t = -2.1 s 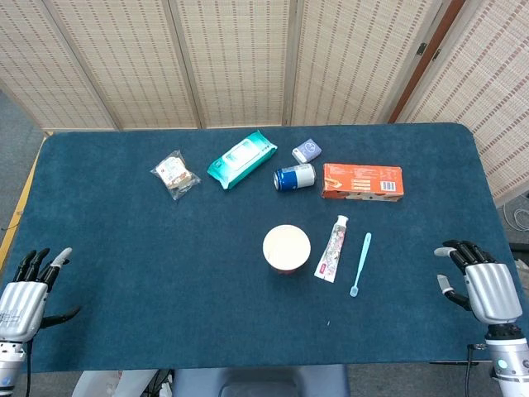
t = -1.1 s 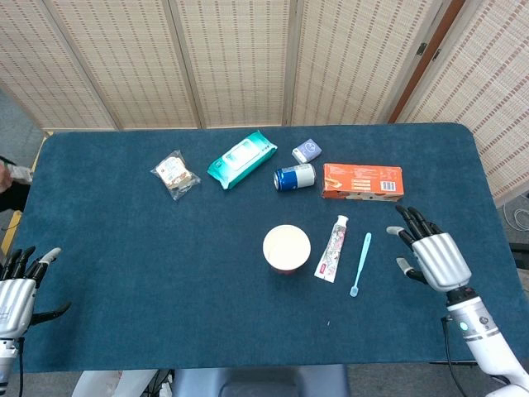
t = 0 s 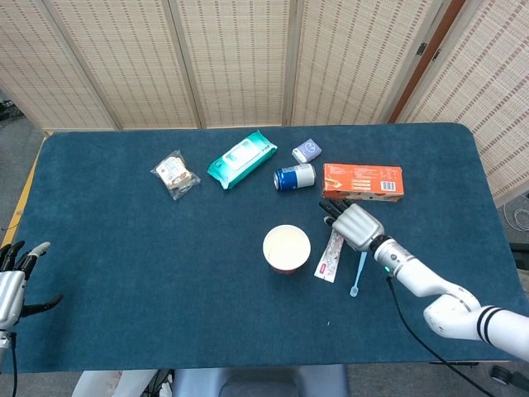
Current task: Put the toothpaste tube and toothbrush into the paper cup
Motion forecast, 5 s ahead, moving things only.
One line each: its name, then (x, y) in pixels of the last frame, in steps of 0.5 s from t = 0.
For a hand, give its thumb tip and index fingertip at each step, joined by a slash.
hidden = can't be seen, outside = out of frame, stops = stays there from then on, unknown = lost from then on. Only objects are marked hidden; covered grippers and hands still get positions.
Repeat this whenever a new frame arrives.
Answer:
white toothpaste tube: (332, 250) (332, 250) (332, 250) (332, 250) (331, 249) (333, 246) (336, 242) (336, 237) (329, 234) (316, 233) (300, 246)
right robot hand: (347, 245)/(326, 219) (352, 256)/(321, 227) (343, 261)/(317, 235) (340, 260)/(317, 237) (336, 259)/(320, 242) (337, 257)/(323, 242) (338, 254)/(325, 237) (337, 249)/(325, 231) (332, 246)/(319, 229) (320, 245)/(307, 227) (307, 256)/(293, 239)

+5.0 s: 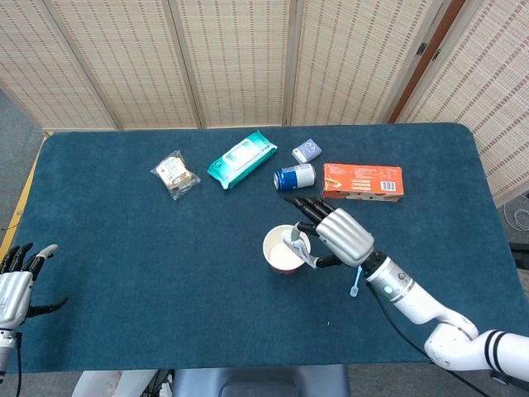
white toothpaste tube: (300, 246) (294, 253) (290, 256) (287, 251) stops
right robot hand: (307, 256)/(293, 239) (300, 262)/(289, 244) (295, 265)/(286, 246) (292, 262)/(284, 243) (289, 261)/(283, 243) (292, 262)/(284, 245) (293, 264)/(286, 245) (293, 263)/(286, 242) (293, 262)/(284, 238) (293, 262)/(282, 232) (295, 261)/(281, 224)

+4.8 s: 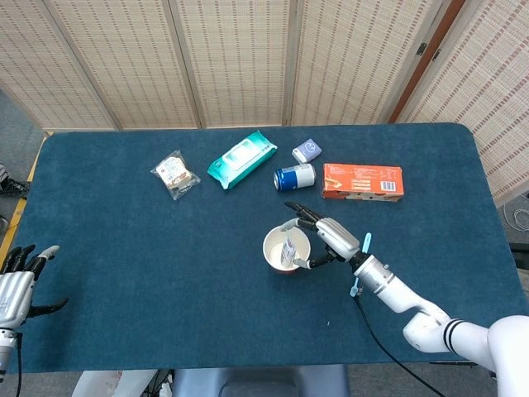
right robot hand: (294, 261)/(280, 229) (296, 260)/(281, 218) (302, 260)/(286, 213) (322, 256)/(301, 212) (361, 246)/(340, 213) (378, 258)/(360, 229) (386, 268)/(370, 243) (383, 274)/(365, 255) (374, 274)/(356, 257) (371, 275)/(352, 258) (369, 276)/(351, 259)

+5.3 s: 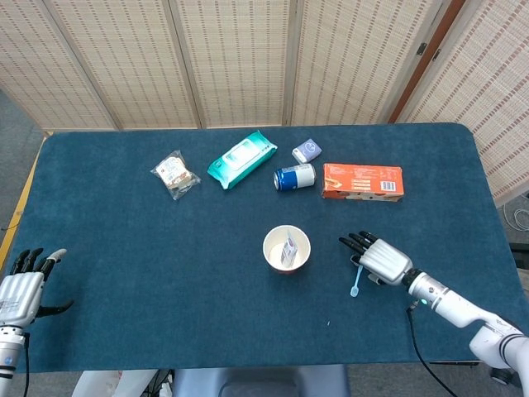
light blue toothbrush: (361, 264) (361, 264) (361, 264) (362, 264) (363, 265) (362, 264) (359, 263) (348, 261) (329, 259) (316, 260) (306, 263)
right robot hand: (369, 276)/(352, 260) (367, 276)/(350, 260) (364, 276)/(351, 262) (362, 274)/(354, 265) (360, 273)/(355, 265) (359, 273)/(353, 265) (355, 272)/(349, 263) (344, 270)/(339, 261) (327, 268)/(323, 259) (316, 269)/(311, 259) (308, 275)/(303, 265)

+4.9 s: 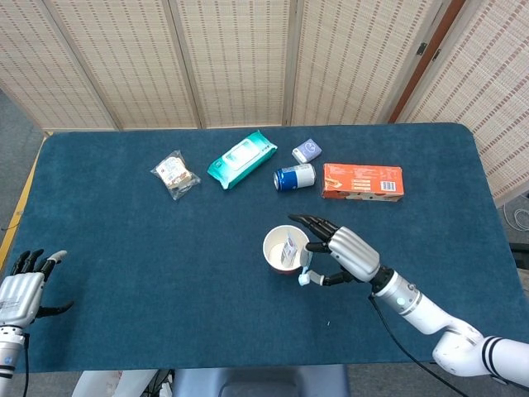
light blue toothbrush: (308, 262) (300, 265) (295, 265) (294, 263) (296, 263) (294, 262) stops
right robot hand: (309, 274)/(304, 264) (302, 279)/(296, 269) (297, 279)/(291, 270) (295, 277)/(290, 268) (298, 275)/(293, 266) (300, 275)/(294, 264) (300, 276)/(293, 262) (305, 279)/(296, 265) (325, 266)/(312, 245) (365, 259)/(352, 231) (410, 264)/(404, 231)

